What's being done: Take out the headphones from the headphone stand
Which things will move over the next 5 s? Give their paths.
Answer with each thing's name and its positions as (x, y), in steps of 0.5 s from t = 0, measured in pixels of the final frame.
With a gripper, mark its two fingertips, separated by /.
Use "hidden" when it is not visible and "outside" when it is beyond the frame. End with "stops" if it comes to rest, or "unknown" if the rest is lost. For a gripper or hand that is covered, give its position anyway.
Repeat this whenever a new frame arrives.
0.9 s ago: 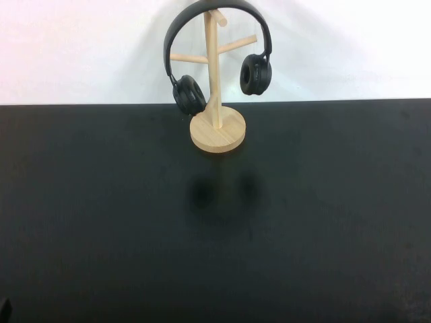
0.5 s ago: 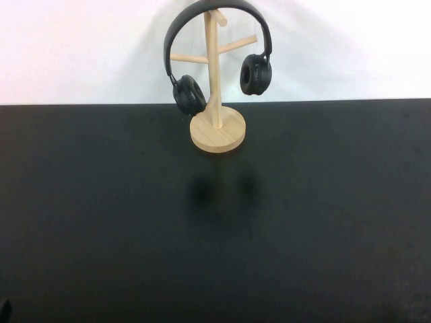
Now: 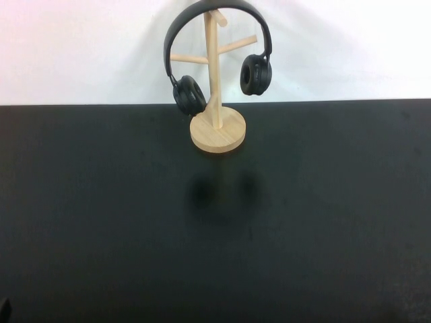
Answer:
black headphones: (218, 57) (218, 57) (218, 57) (218, 57) (218, 57) (218, 57) (218, 57) (218, 57) (219, 57) (234, 76) (262, 156)
robot's left gripper: outside outside (11, 297)/(11, 297) (6, 275)/(6, 275) (24, 200)/(24, 200) (124, 79)/(126, 80) (134, 40)/(169, 59) (161, 18)/(191, 36) (177, 18)/(186, 23) (189, 12)/(191, 14) (219, 138)/(221, 140)

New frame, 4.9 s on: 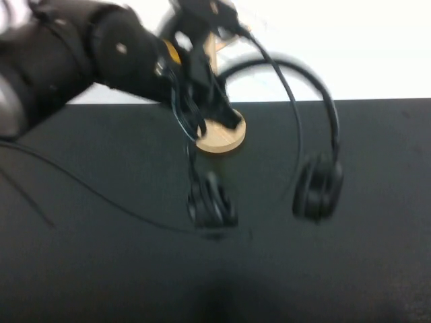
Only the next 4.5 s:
black headphones: (263, 143) (256, 207) (251, 230) (248, 226) stops
robot's left gripper: (218, 102)/(220, 104) (216, 195)/(218, 196) (210, 187)/(212, 189) (199, 186)/(219, 200) (196, 139)/(197, 139) (145, 158)/(145, 158) (104, 188)/(105, 188) outside outside outside

